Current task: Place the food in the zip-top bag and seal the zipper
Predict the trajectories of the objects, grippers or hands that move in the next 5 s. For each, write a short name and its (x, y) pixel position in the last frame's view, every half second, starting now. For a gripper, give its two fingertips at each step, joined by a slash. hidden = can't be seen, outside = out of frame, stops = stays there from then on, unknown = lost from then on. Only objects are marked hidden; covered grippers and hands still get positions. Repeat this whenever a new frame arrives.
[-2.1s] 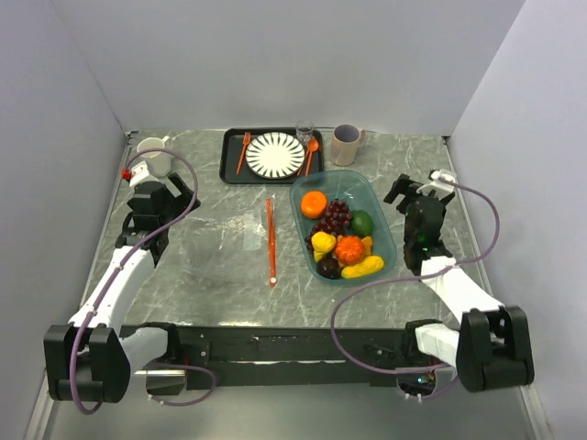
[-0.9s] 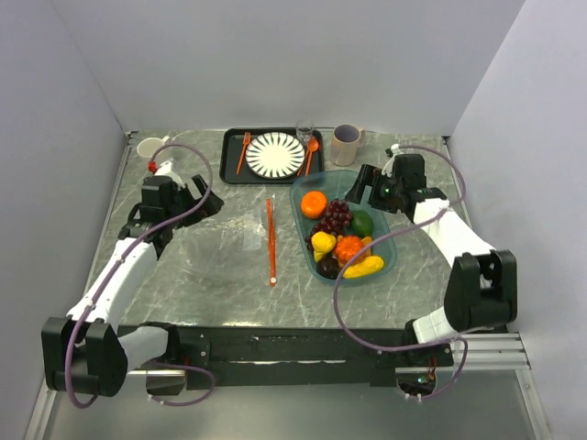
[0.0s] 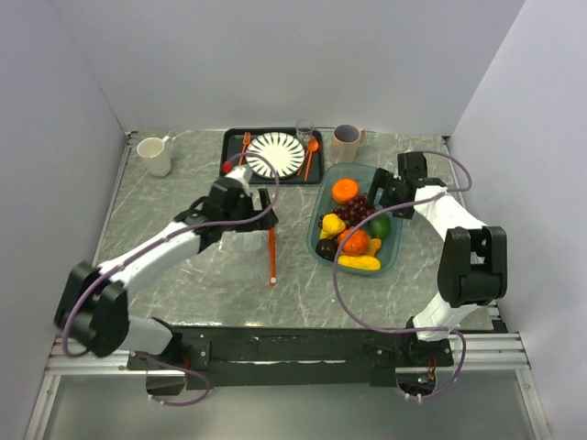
robot's left gripper: (248, 222)/(276, 220) (252, 229)/(275, 228) (259, 230)/(274, 229) (256, 233)/(273, 232) (261, 234)/(272, 233) (267, 235)/(267, 235) (270, 227)/(270, 227) (268, 226)/(268, 226) (269, 227)/(269, 227) (269, 227)/(269, 227) (257, 223)/(257, 223)
robot's right gripper: (366, 203)/(392, 213) (365, 188)/(391, 196) (356, 198)/(381, 206) (353, 204)/(378, 210) (350, 205)/(375, 212) (348, 207)/(373, 214) (327, 216)/(350, 221) (294, 236)/(305, 237) (278, 236)/(289, 237) (276, 239)/(278, 239) (280, 239)/(280, 239)

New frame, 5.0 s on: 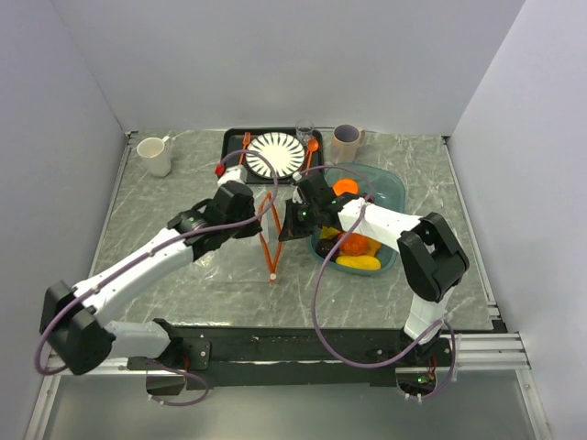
robot's left gripper: (259, 224)/(259, 224) (251, 232)/(263, 230) (267, 240)/(287, 238) (259, 245)/(277, 244) (265, 240)/(283, 240) (266, 239)/(285, 240) (265, 240)/(282, 241) (269, 239)/(277, 239) (264, 234)/(265, 234) (256, 234)/(274, 232) (267, 239)/(289, 239)

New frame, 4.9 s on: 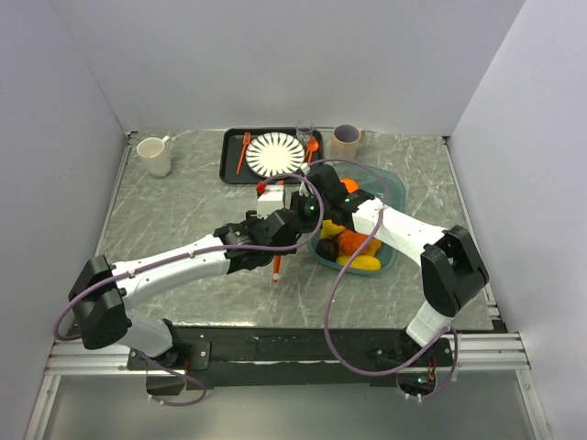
robot's left gripper: (266, 238)/(290, 239) (265, 242)/(284, 243) (266, 242)/(286, 243) (280, 242)/(286, 242) (273, 243)/(286, 243) (275, 242)/(282, 242) (274, 242)/(275, 242) (270, 240)/(270, 240) (262, 236)/(262, 236) (245, 225)/(246, 225) (255, 233)/(255, 233)
robot's right gripper: (281, 232)/(281, 232) (284, 233)/(284, 233) (285, 232)/(285, 232) (282, 231)/(282, 231) (278, 230)/(278, 230) (276, 230)/(276, 230) (275, 230)/(275, 230) (277, 231)/(277, 231) (280, 233)/(280, 233) (286, 238)/(286, 238) (282, 235)/(292, 235)

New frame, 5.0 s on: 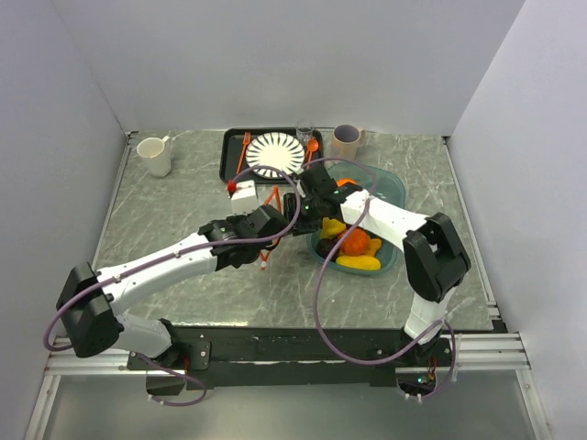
round orange fruit: (346, 191) (346, 191) hidden (333, 193) stops
small orange pumpkin: (353, 241) (353, 241) (369, 237) (371, 237) (370, 237) (370, 237) hidden hidden (368, 241) stops
yellow pear-shaped fruit: (331, 225) (331, 225) (346, 232) stops
long yellow squash: (359, 262) (359, 262) (383, 253) (385, 252) (385, 252) (385, 252) (385, 252) (380, 258) stops
dark purple plum: (327, 248) (327, 248) (352, 251) (353, 253) (353, 253) (353, 253) (353, 253) (347, 255) stops
knobbly orange-brown food piece: (367, 247) (367, 247) hidden (377, 233) (377, 233) (377, 233) hidden hidden (375, 236) stops
robot's right gripper: (282, 234)/(293, 233) (293, 229)/(306, 229) (305, 240)/(318, 240) (351, 193)/(372, 199) (365, 226)/(384, 233) (367, 232)/(380, 236) (350, 255)/(357, 256) (342, 253)/(354, 254) (354, 201)/(377, 210) (347, 207)/(368, 215) (351, 211)/(355, 212)

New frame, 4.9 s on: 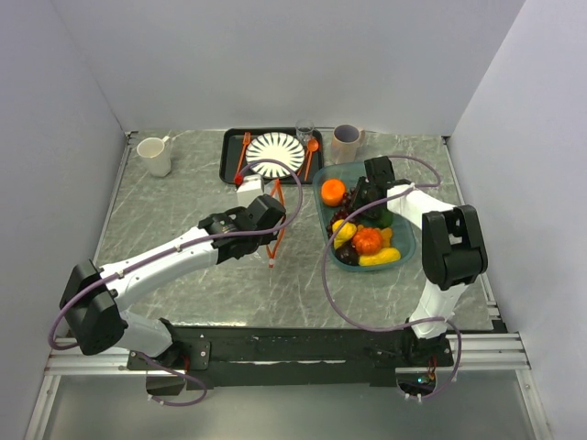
bunch of purple grapes: (347, 210) (349, 202) (353, 192) (344, 188) (322, 190) (300, 202) (292, 219) (292, 225) (288, 233) (283, 238) (278, 242)
robot's right gripper: (350, 211)/(356, 213) (354, 202)/(355, 202) (358, 192)/(360, 193) (352, 186)/(354, 187) (323, 190)/(324, 191) (300, 198)/(301, 199) (294, 215)/(295, 215) (294, 224)/(296, 224) (288, 232)/(290, 232) (280, 236)/(281, 236) (273, 231)/(275, 231)

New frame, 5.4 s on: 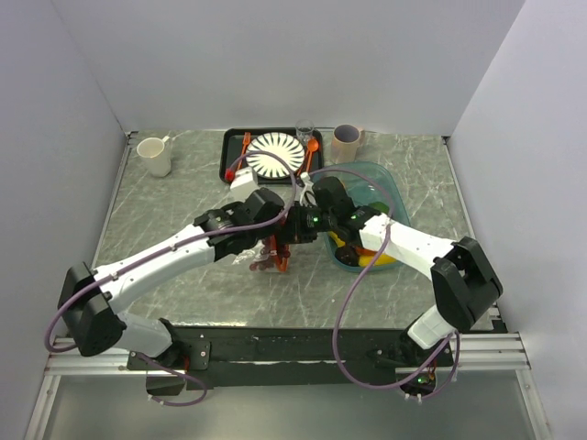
bunch of purple grapes: (274, 246) (269, 235) (262, 240) (258, 243) (258, 244) stops
robot's right gripper: (275, 242)/(276, 242) (269, 231)/(271, 231) (267, 231)/(286, 230) (284, 246)/(297, 247) (276, 252)/(290, 256) (270, 256)/(283, 262) (266, 256)/(279, 263) (271, 249)/(284, 256) (270, 248)/(283, 257) (264, 256)/(276, 264) (263, 260)/(273, 268)

